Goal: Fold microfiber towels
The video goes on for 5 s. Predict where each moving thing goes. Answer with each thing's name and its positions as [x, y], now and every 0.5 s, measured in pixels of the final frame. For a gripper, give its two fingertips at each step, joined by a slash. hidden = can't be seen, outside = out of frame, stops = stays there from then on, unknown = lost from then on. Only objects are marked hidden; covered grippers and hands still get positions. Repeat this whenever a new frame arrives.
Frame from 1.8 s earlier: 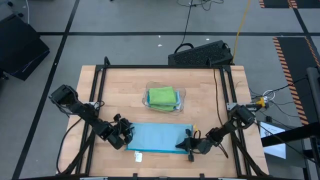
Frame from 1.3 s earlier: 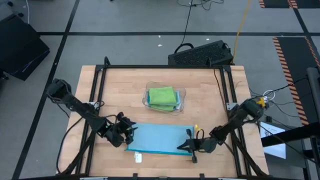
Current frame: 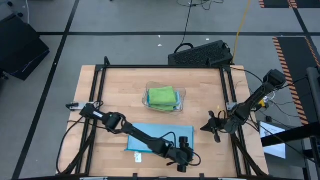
robot's left gripper: [194, 150]/[193, 159] [191, 151]/[191, 159] [188, 149]/[188, 150] [186, 158]/[186, 158] [186, 162]/[186, 163] [186, 161]/[186, 162] [185, 154]/[185, 154] stops
robot's right gripper: [200, 130]/[200, 130] [200, 130]/[200, 130] [201, 132]/[201, 132] [199, 137]/[198, 133] [195, 146]/[191, 139] [193, 148]/[190, 141] [194, 148]/[192, 144] [193, 147]/[192, 147] [196, 151]/[193, 145] [192, 151]/[190, 145] [194, 144]/[193, 144]

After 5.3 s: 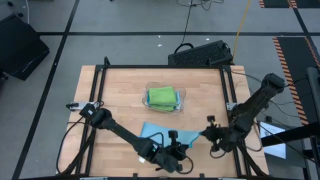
blue microfiber towel: [166, 141] [188, 124] [201, 108] [193, 125] [179, 139] [180, 146] [180, 148] [180, 148] [178, 146] stops
robot's left gripper: [189, 147]/[189, 147] [192, 120]/[192, 120] [194, 100]/[194, 100] [187, 122]/[187, 122] [180, 153]/[180, 154] [181, 164]/[181, 165] [182, 165]/[182, 166] [181, 160]/[182, 161] [171, 145]/[172, 146] [167, 143]/[168, 144] [167, 143]/[168, 144]
robot's right gripper: [199, 134]/[199, 134] [210, 114]/[210, 114] [220, 97]/[220, 97] [212, 120]/[212, 120] [208, 144]/[208, 144] [206, 146]/[206, 146] [199, 148]/[199, 148] [193, 143]/[193, 143] [185, 133]/[185, 133] [183, 131]/[182, 131] [182, 131]/[182, 131]

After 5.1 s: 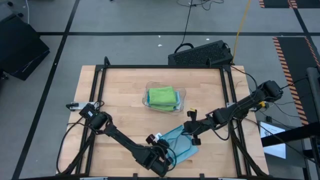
robot's left gripper: [167, 143]/[168, 144] [167, 141]/[169, 143] [166, 140]/[168, 143] [176, 144]/[178, 147] [189, 148]/[190, 152] [184, 140]/[185, 143] [165, 130]/[167, 133] [171, 134]/[174, 139] [170, 135]/[172, 140] [155, 123]/[158, 127] [182, 139]/[185, 145]
robot's right gripper: [182, 131]/[182, 131] [180, 128]/[180, 128] [179, 127]/[179, 120] [192, 143]/[191, 135] [197, 149]/[196, 145] [190, 153]/[190, 151] stops

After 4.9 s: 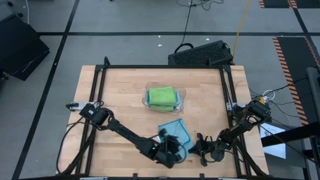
robot's left gripper: [176, 136]/[180, 141] [184, 137]/[187, 146] [184, 137]/[186, 144] [182, 139]/[182, 139] [179, 140]/[179, 140] [185, 138]/[187, 145] [185, 140]/[185, 141] [173, 134]/[173, 134] [159, 128]/[160, 129] [169, 147]/[171, 152] [175, 157]/[176, 166]
robot's right gripper: [189, 152]/[189, 152] [189, 152]/[189, 152] [189, 152]/[189, 152] [189, 152]/[189, 152] [189, 152]/[189, 152] [189, 152]/[189, 152] [189, 152]/[189, 152] [189, 152]/[189, 152] [189, 152]/[189, 152] [188, 154]/[188, 153] [196, 158]/[194, 153]

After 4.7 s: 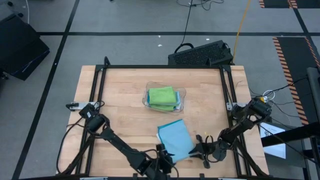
robot's left gripper: [175, 154]/[176, 162] [175, 157]/[176, 166] [172, 156]/[172, 165] [171, 157]/[171, 163] [172, 157]/[172, 157] [174, 155]/[174, 155] [174, 152]/[174, 157] [171, 149]/[172, 161] [171, 149]/[172, 153] [172, 150]/[172, 150] [173, 150]/[173, 151]
robot's right gripper: [189, 156]/[188, 154] [199, 159]/[196, 152] [197, 159]/[194, 152] [194, 158]/[191, 151] [190, 158]/[188, 151] [181, 156]/[179, 150] [178, 152]/[178, 152] [175, 153]/[175, 153] [175, 154]/[175, 153] [188, 158]/[186, 152] [195, 159]/[194, 152]

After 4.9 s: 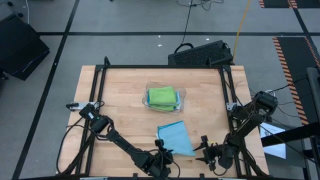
blue microfiber towel: [174, 138] [174, 138] [174, 138] [178, 146] [182, 155] [185, 161] [181, 154] [177, 146] [174, 144] stops
robot's left gripper: [173, 150]/[173, 151] [173, 151]/[173, 151] [174, 151]/[174, 152] [177, 151]/[177, 151] [185, 168]/[185, 168] [176, 151]/[176, 151] [170, 131]/[170, 131] [166, 131]/[166, 131] [166, 141]/[166, 142] [166, 146]/[166, 147] [163, 155]/[163, 162]
robot's right gripper: [195, 159]/[193, 151] [193, 159]/[192, 151] [191, 153]/[191, 152] [196, 147]/[196, 147] [207, 163]/[206, 162] [199, 146]/[199, 145] [192, 126]/[192, 125] [189, 133]/[189, 133] [188, 143]/[188, 143] [187, 145]/[186, 144] [192, 152]/[189, 146]

